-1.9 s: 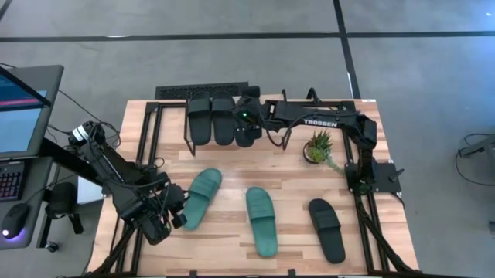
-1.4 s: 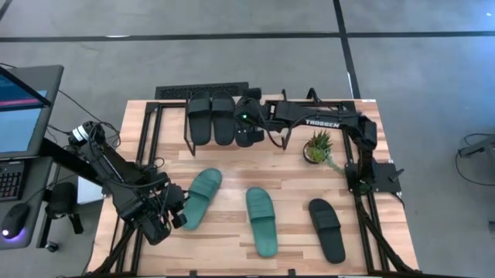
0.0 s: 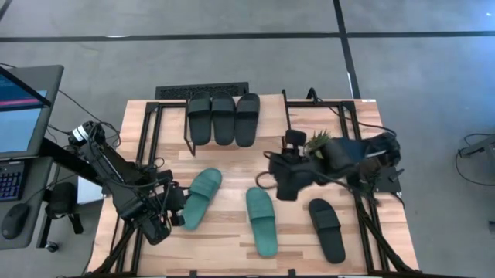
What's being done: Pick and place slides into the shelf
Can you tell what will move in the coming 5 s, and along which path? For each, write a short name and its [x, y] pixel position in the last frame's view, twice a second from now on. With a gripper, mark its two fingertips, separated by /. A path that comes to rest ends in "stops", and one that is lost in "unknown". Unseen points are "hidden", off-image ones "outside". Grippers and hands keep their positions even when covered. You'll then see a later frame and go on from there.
robot's left gripper: [191, 188]/[192, 193] [194, 181]/[196, 186] [196, 175]/[198, 179] [198, 170]/[200, 174] [200, 170]/[202, 175] [200, 171]/[202, 176] stops
robot's right gripper: [275, 167]/[275, 161] [295, 211]/[294, 205] [321, 242]/[321, 238] [334, 246]/[336, 237] [334, 243]/[335, 230] [332, 238]/[334, 226] [330, 231]/[333, 220] [329, 233]/[331, 222] [328, 229]/[330, 219] [327, 224]/[330, 213] [327, 221]/[329, 214]

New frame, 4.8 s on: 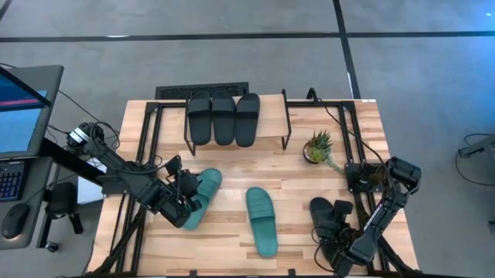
black slide sandal: [327, 229] [327, 228] [327, 228] [327, 227] [322, 226] [310, 222] [295, 210] [282, 189] [278, 170] [276, 153] [275, 135]
robot's right gripper: [327, 222]/[329, 213] [328, 220]/[329, 215] [328, 217]/[328, 216] [328, 215]/[329, 214] [327, 210]/[328, 209] [310, 206]/[310, 205] [295, 195]/[295, 194] [283, 176]/[283, 175] [280, 146]/[280, 145] [283, 129]/[283, 128] [280, 122]/[280, 122]

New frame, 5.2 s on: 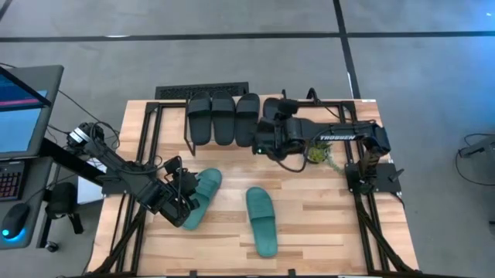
black slide sandal: [274, 128] [273, 120] stops
robot's right gripper: [278, 116]/[278, 115] [276, 106]/[276, 105] [276, 101]/[276, 101] [274, 101]/[275, 100] [275, 99]/[275, 98] [274, 100]/[274, 100] [273, 101]/[273, 100] [271, 104]/[272, 103] stops

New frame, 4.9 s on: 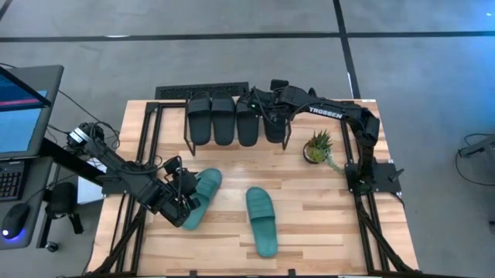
robot's left gripper: [198, 173]/[200, 177] [198, 173]/[200, 177] [198, 173]/[200, 177] [198, 173]/[200, 177] [198, 173]/[201, 177] [198, 173]/[201, 177] [198, 173]/[201, 178] [198, 173]/[201, 178] [198, 173]/[201, 178] [198, 177]/[200, 181] [206, 182]/[207, 186]
robot's right gripper: [274, 107]/[274, 103] [272, 109]/[273, 106] [272, 112]/[272, 108] [272, 111]/[272, 108] [273, 112]/[273, 108] [273, 113]/[273, 109] [271, 110]/[271, 107] [271, 110]/[271, 106] [270, 119]/[270, 116] [276, 133]/[277, 129] [302, 145]/[302, 140]

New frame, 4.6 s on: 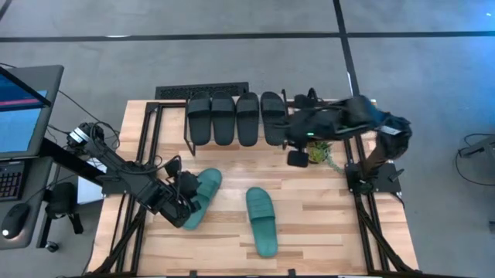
robot's left gripper: [199, 177]/[201, 182] [206, 181]/[208, 186] [208, 179]/[210, 183] [211, 179]/[214, 184] [217, 183]/[220, 187] [220, 184]/[222, 188] [218, 188]/[219, 193] [214, 193]/[215, 198] [202, 201]/[202, 206] [195, 194]/[194, 198] [197, 193]/[197, 197]
robot's right gripper: [280, 135]/[280, 131] [308, 149]/[308, 144] [308, 176]/[308, 171] [300, 198]/[298, 193] [284, 198]/[281, 194] [271, 170]/[269, 167] [268, 156]/[267, 153] [273, 151]/[274, 148] [274, 166]/[274, 162] [295, 160]/[296, 157] [301, 162]/[303, 158]

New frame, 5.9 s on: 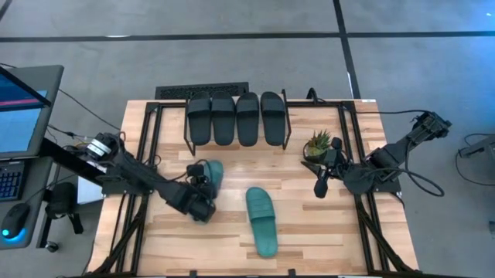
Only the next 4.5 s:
green slide sandal: [207, 192] [214, 178] [213, 179] [213, 186] [212, 187] [211, 186] [208, 184] [208, 183] [211, 175] [216, 166]
robot's left gripper: [207, 181]/[208, 186] [212, 167]/[212, 171] [211, 170]/[211, 171] [213, 176]/[213, 176] [211, 178]/[211, 179] [205, 176]/[206, 180] [204, 175]/[204, 178] [206, 172]/[206, 172] [208, 165]/[208, 165] [215, 157]/[215, 157]

